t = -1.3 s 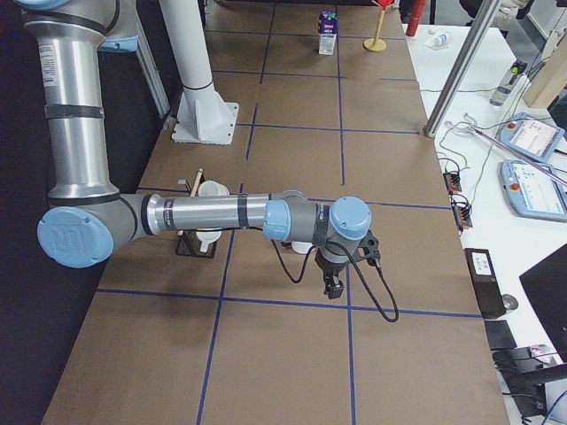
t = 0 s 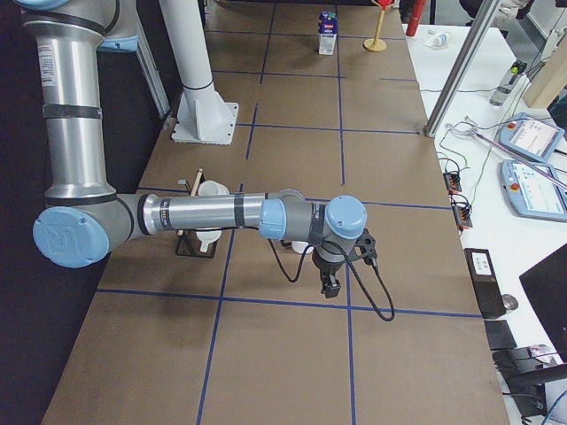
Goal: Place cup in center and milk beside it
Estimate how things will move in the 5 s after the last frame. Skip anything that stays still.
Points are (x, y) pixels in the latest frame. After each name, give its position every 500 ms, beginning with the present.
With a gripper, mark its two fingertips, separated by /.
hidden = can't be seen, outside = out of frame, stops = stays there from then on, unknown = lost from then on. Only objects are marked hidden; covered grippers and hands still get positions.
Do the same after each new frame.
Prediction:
white cup: (304, 240) (304, 240) (304, 240) (304, 240) (304, 240) (305, 237) (309, 216) (315, 166) (319, 136) (319, 132) (320, 128)
right gripper: (331, 297)/(328, 292) (327, 289)/(324, 284) (323, 281)/(320, 276) (318, 273)/(316, 267) (314, 265)/(312, 258) (314, 255)/(313, 248) (316, 228)/(315, 222) (320, 175)/(319, 169) (321, 143)/(321, 137) (321, 137)/(321, 131) (321, 131)/(321, 125)

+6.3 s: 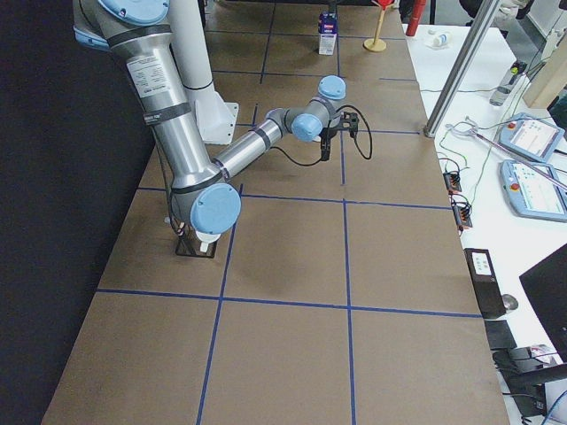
blue and white milk carton: (327, 34) (327, 34) (324, 49) (320, 65) (318, 81) (316, 95) (315, 103) stops
right gripper: (325, 160)/(325, 154) (324, 162)/(324, 156) (324, 169)/(324, 163) (324, 177)/(324, 170) (324, 182)/(324, 176) (324, 184)/(324, 178) (325, 187)/(325, 181) (331, 193)/(330, 187) (335, 206)/(334, 200) (337, 253)/(335, 246) (339, 300)/(336, 293)
left gripper: (331, 13)/(331, 9) (330, 18)/(330, 13) (326, 33)/(326, 27) (323, 50)/(323, 44) (320, 65)/(320, 59) (319, 80)/(319, 74) (319, 82)/(319, 76) (321, 66)/(321, 61) (322, 53)/(322, 48) outside outside

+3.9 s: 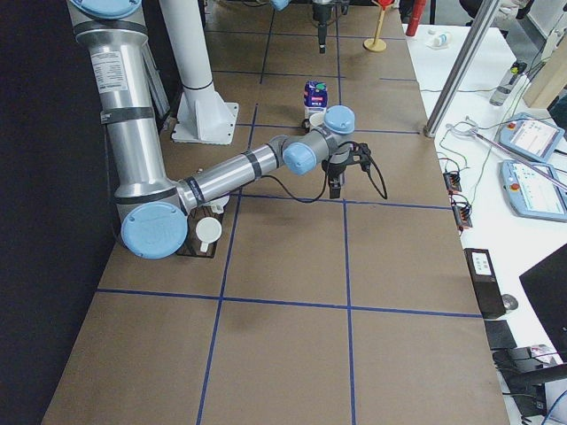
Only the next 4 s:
right gripper: (335, 198)/(334, 192) (337, 245)/(335, 239) (339, 292)/(335, 286) (339, 314)/(335, 307) (336, 308)/(332, 302) (334, 303)/(331, 297) stops

